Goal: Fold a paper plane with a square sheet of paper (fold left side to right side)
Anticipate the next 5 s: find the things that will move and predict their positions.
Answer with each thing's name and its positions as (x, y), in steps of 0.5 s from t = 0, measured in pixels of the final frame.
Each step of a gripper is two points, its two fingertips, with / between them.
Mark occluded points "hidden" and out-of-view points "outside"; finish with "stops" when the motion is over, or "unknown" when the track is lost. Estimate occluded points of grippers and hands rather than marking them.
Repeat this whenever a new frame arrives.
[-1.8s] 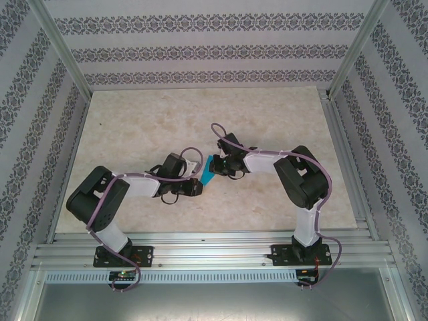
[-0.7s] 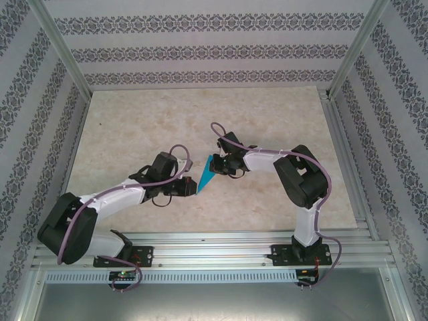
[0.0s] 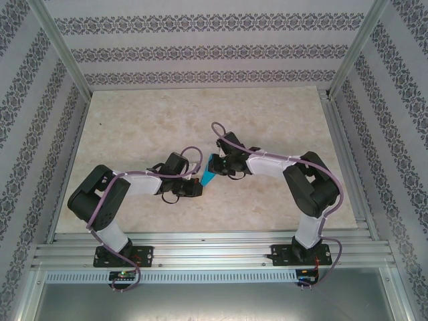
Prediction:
blue paper plane: (212, 169) (213, 169) (215, 169) (215, 169) (215, 169) (215, 169) (218, 174) (214, 175) (210, 174) (216, 177) (218, 177)
robot's left gripper: (202, 193)/(203, 193) (202, 194)/(203, 194) (204, 193)/(204, 193) (199, 193)/(204, 193) (171, 165)/(185, 164) (165, 170)/(179, 168) (164, 172)/(179, 170) (169, 172)/(184, 169) (179, 168)/(191, 163) (185, 169)/(195, 164) (199, 172)/(208, 168)
robot's right gripper: (210, 169)/(211, 170) (213, 171)/(214, 172) (228, 161)/(230, 161) (242, 150)/(245, 151) (218, 163)/(230, 167) (208, 168)/(220, 171) (223, 179)/(225, 179) (225, 169)/(225, 169) (217, 177)/(217, 177) (229, 170)/(238, 172) (216, 184)/(227, 184)

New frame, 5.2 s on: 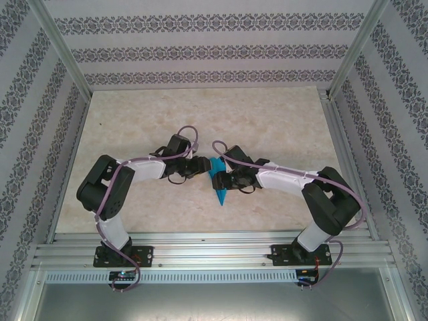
blue paper plane: (219, 177) (218, 177) (217, 177) (221, 169) (233, 148) (244, 120) (246, 120) stops
robot's left gripper: (203, 172)/(211, 169) (206, 172)/(209, 171) (207, 172)/(209, 171) (205, 174)/(207, 173) (177, 159)/(192, 156) (149, 176)/(172, 173) (144, 181)/(167, 178) (144, 181)/(167, 178) (144, 182)/(167, 179) (135, 176)/(160, 172) (109, 164)/(135, 156)
robot's right gripper: (215, 185)/(226, 184) (214, 186)/(224, 185) (216, 186)/(222, 185) (219, 190)/(222, 189) (234, 160)/(234, 160) (246, 123)/(247, 123) (247, 129)/(249, 129) (246, 130)/(250, 130) (246, 126)/(252, 126) (253, 120)/(261, 119) (280, 152)/(304, 153)

